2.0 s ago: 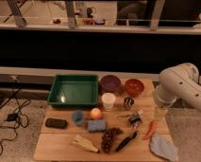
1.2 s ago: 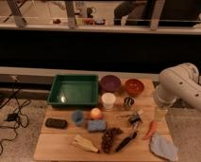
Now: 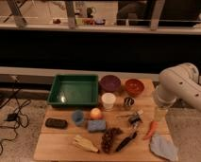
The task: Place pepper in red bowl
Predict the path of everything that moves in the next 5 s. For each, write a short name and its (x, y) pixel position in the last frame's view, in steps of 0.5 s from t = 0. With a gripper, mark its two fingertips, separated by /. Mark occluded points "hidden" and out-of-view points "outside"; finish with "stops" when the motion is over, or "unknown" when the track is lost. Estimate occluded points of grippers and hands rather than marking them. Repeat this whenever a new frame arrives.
robot's right gripper: (157, 119)/(151, 96) (157, 119)/(151, 96) (157, 119)/(151, 96) (158, 118)/(150, 95) (163, 116)/(150, 94) (169, 117)/(153, 96) (172, 117)/(157, 97) (171, 118)/(157, 98) (185, 128)/(170, 106) (181, 136)/(165, 113) (176, 135)/(156, 114)

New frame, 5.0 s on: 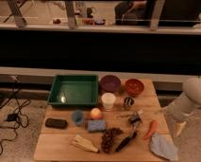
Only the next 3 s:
robot's right gripper: (176, 135)/(156, 114) (173, 137)/(154, 117) (173, 137)/(154, 117) (172, 144)/(153, 124) (167, 139)/(148, 121) (167, 138)/(148, 121) (168, 140)/(150, 123)

